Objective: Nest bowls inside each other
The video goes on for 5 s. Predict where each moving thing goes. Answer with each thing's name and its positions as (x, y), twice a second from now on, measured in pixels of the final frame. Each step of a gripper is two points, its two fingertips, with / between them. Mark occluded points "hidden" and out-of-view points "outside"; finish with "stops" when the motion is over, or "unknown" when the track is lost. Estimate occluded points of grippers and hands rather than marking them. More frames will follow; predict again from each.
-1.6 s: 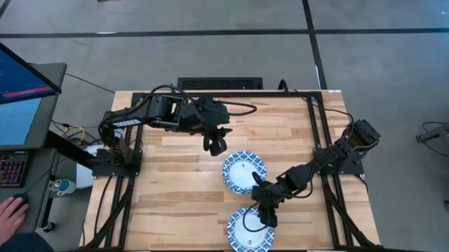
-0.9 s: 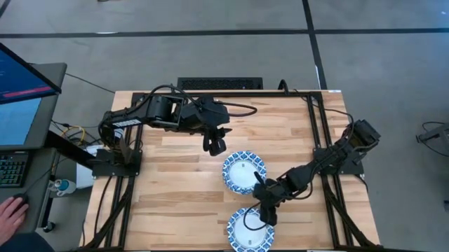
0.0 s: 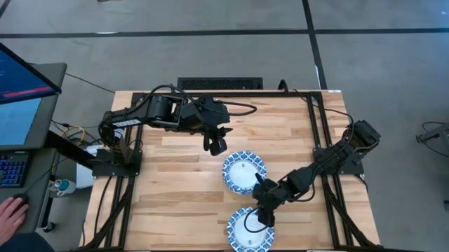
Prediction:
blue patterned paper bowl: (250, 230) (252, 229) (254, 228) (260, 213) (269, 177) (263, 155) (256, 163) (247, 167) (245, 171) (243, 176) (241, 180)
blue patterned paper bowl: (244, 172) (243, 171) (243, 171) (242, 170) (242, 170) (242, 170) (242, 170) (242, 172) (242, 175) (242, 178) (241, 181)
robot's left gripper: (229, 122)/(231, 129) (229, 123)/(231, 130) (228, 123)/(230, 130) (223, 123)/(225, 130) (212, 110)/(215, 117) (217, 119)/(218, 124) (223, 125)/(223, 126) (215, 117)/(216, 119) (214, 118)/(215, 119) (213, 116)/(213, 118) (212, 115)/(213, 116)
robot's right gripper: (255, 215)/(257, 205) (258, 222)/(260, 212) (256, 213)/(257, 210) (270, 206)/(270, 205) (281, 162)/(281, 162) (276, 142)/(277, 142) (261, 149)/(262, 148) (251, 154)/(252, 152) (245, 157)/(246, 155) (244, 160)/(244, 157) (244, 169)/(246, 161)

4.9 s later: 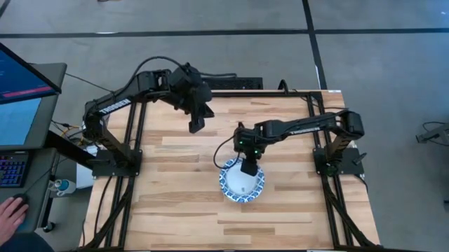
robot's left gripper: (213, 115)/(213, 117) (211, 112)/(212, 114) (206, 113)/(207, 115) (185, 108)/(186, 110) (176, 113)/(176, 115) (171, 129)/(171, 131) (166, 141)/(165, 143) (163, 151)/(162, 152) (173, 150)/(172, 151) (171, 150)/(170, 151) (170, 153)/(169, 154)
robot's right gripper: (244, 169)/(246, 162) (248, 167)/(251, 158) (258, 154)/(260, 144) (280, 123)/(282, 111) (294, 126)/(292, 115) (299, 135)/(295, 124) (304, 143)/(300, 132) (305, 144)/(301, 133) (299, 140)/(297, 129) (288, 142)/(287, 132) (283, 151)/(281, 141)

